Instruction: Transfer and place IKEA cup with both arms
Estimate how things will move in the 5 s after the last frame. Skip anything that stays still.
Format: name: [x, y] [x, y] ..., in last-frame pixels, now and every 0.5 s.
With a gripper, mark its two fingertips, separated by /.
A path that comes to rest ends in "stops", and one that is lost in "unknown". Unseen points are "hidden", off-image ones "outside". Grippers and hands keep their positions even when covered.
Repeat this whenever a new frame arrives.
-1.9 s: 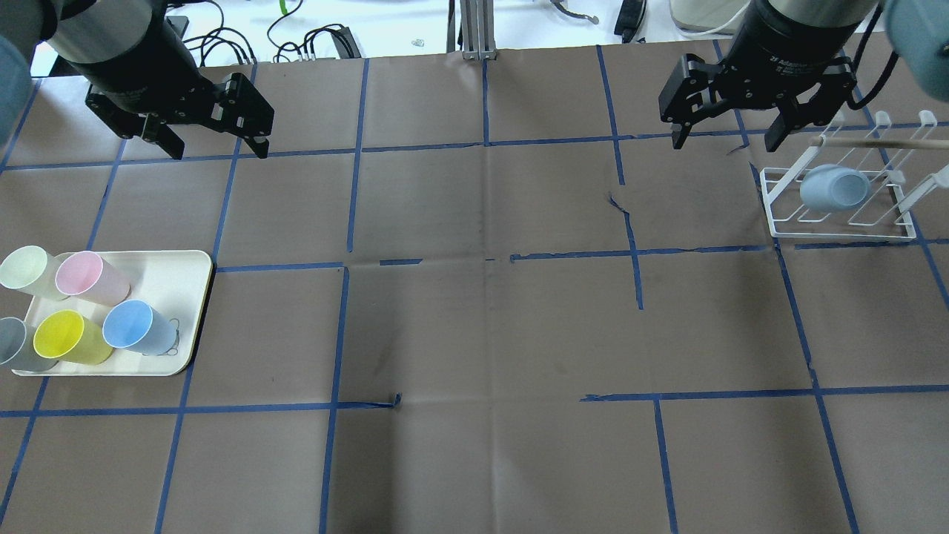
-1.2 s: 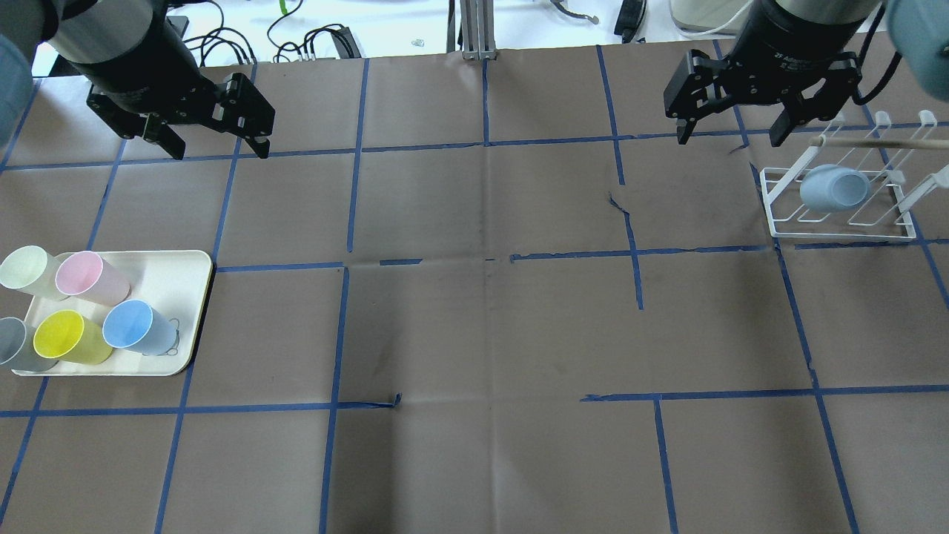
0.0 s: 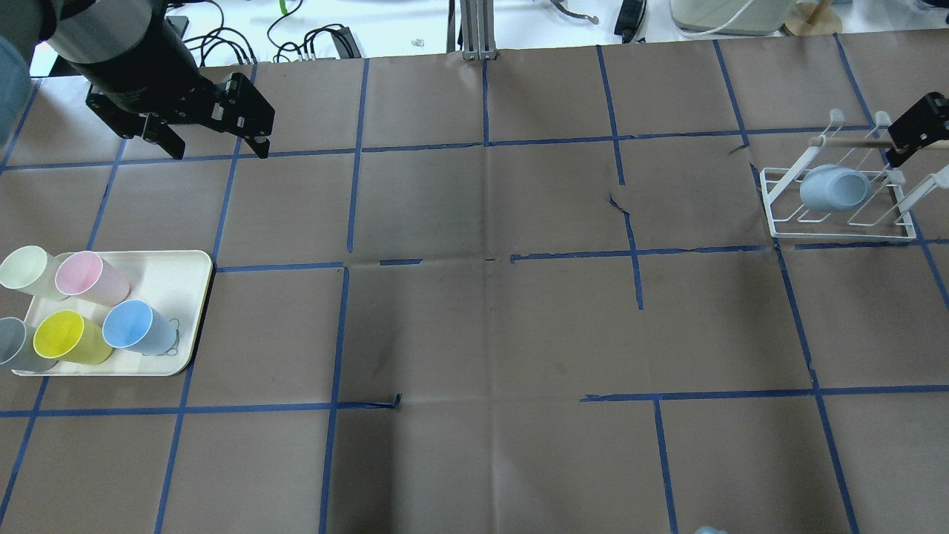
light blue cup: [833, 188] [833, 188] [833, 188] [832, 188] [829, 184] [839, 174] [860, 159] [823, 174] [768, 194] [729, 191] [660, 161]
robot's left gripper: [186, 152]/[264, 151] [187, 153]/[264, 152] [187, 153]/[264, 152] [187, 153]/[264, 152] [188, 153]/[264, 152] [188, 153]/[265, 151] [188, 153]/[265, 152] [187, 150]/[264, 148] [203, 152]/[278, 144] [234, 155]/[299, 135] [279, 148]/[321, 102]
robot's right gripper: [894, 160]/outside [839, 198]/[904, 191] [817, 200]/[878, 194] [811, 196]/[871, 190] [814, 196]/[864, 191] [830, 182]/[873, 177] [857, 164]/[903, 160] [850, 180]/[894, 184] [782, 180]/[805, 206] [758, 179]/[752, 221] [742, 145]/[721, 195]

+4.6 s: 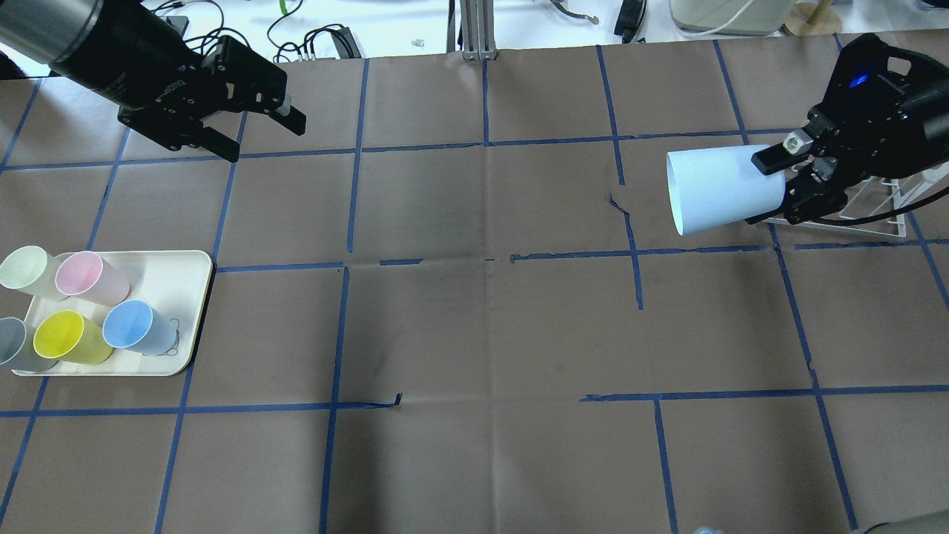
light blue cup: [724, 188] [644, 154] [582, 128] [516, 123] [509, 120] [507, 117] [507, 117] [506, 118] [504, 119] [471, 127] [378, 169]
robot's left gripper: [240, 155]/[302, 131] [294, 146]/[330, 93] [405, 131]/[427, 54] [457, 149]/[472, 72] [430, 130]/[438, 58] [451, 124]/[458, 50] [478, 131]/[489, 66] [490, 99]/[491, 93] [488, 94]/[488, 90] [473, 92]/[474, 89] [372, 149]/[373, 147]
robot's right gripper: [757, 171]/[745, 215] [728, 138]/[707, 188] [589, 108]/[582, 159] [536, 106]/[533, 156] [532, 101]/[530, 151] [532, 102]/[530, 152] [532, 101]/[530, 152] [532, 101]/[530, 151] [547, 81]/[542, 154] [633, 50]/[617, 125] [688, 73]/[684, 139]

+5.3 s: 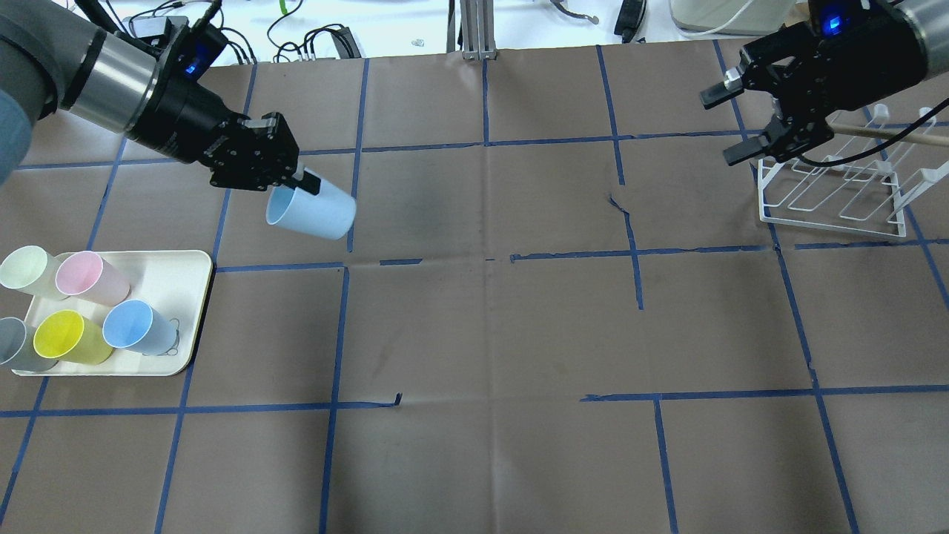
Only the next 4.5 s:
light blue cup: [311, 208] [187, 241] [167, 255] [149, 269] stops
robot's left gripper: [307, 195]/[308, 194] [204, 228]/[206, 228] [160, 240]/[161, 240] [159, 258]/[161, 258] [162, 263]/[164, 263] [126, 245]/[169, 250] [140, 210]/[197, 210] [203, 189]/[270, 190] [212, 191]/[282, 195] [195, 185]/[268, 190]
robot's right gripper: [709, 109]/[735, 158] [738, 121]/[801, 151] [696, 134]/[778, 147] [677, 137]/[760, 147] [662, 144]/[746, 151] [673, 139]/[758, 144] stops

